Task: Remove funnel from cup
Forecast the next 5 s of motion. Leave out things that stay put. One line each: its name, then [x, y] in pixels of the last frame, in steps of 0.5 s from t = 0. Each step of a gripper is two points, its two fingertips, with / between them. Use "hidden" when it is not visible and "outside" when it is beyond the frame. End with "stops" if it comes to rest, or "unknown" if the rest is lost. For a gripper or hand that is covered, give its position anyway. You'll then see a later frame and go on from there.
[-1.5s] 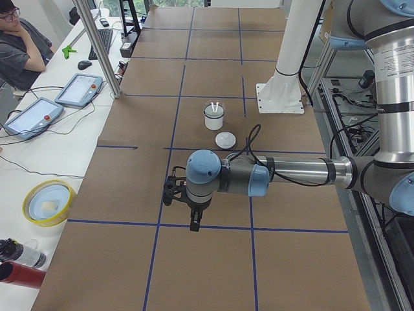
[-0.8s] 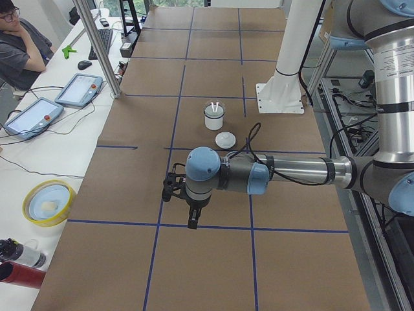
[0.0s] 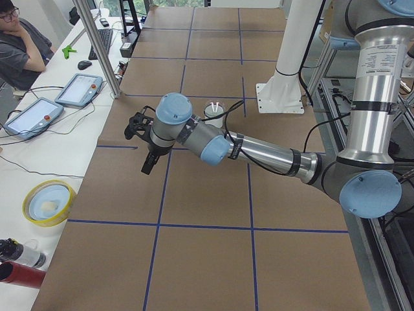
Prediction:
clear glass funnel: [214, 109] [214, 109] [214, 109] [214, 109] [214, 109] [214, 109] [212, 108] [207, 103] [191, 98] [175, 95] [158, 112]
robot's left gripper: [147, 171]/[159, 151] [165, 143]/[176, 126] [191, 119]/[194, 102] [201, 101]/[201, 87] [209, 104]/[209, 92] [212, 106]/[211, 96] [212, 102]/[212, 102] [215, 95]/[215, 94] [204, 83]/[204, 83] [169, 85]/[169, 84] [144, 108]/[144, 107]

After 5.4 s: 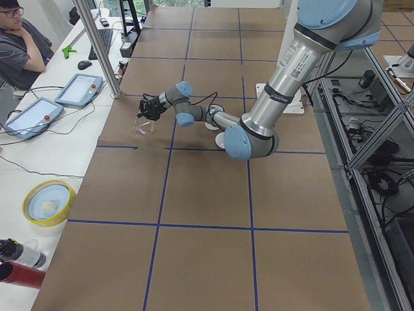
robot's left gripper: [140, 117]/[139, 117] [141, 120]/[138, 116] [151, 117]/[143, 102] [174, 115]/[171, 99] [202, 125]/[200, 110] [220, 137]/[219, 123] [221, 140]/[220, 128] [223, 140]/[223, 129] [226, 141]/[226, 131] stops

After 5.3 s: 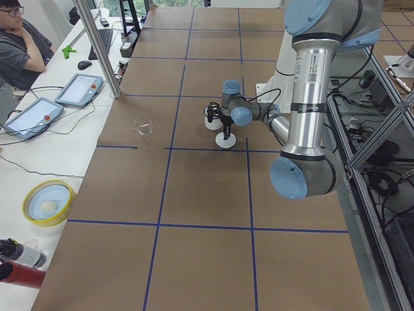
white round lid: [225, 140] [222, 128] [219, 117] [216, 108] [214, 108] [212, 109] [212, 109] [212, 110] stops
robot's left gripper: [226, 139]/[226, 134] [227, 135]/[227, 130] [223, 119]/[222, 113] [216, 106]/[215, 101] [213, 108]/[212, 104] [213, 108]/[212, 104] [213, 108]/[212, 104] [213, 109]/[212, 105] [214, 108]/[213, 104] stops

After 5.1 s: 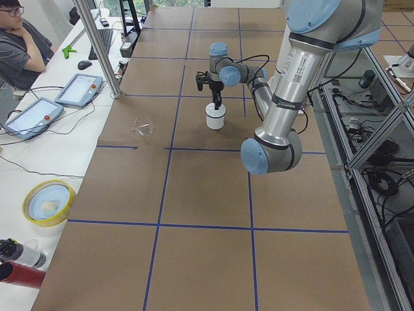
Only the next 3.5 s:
robot's left gripper: [217, 109]/[216, 104] [217, 109]/[215, 97] [197, 117]/[201, 103] [180, 169]/[188, 153] [189, 236]/[193, 211] [188, 238]/[191, 213] [185, 234]/[189, 209] [183, 230]/[189, 205]

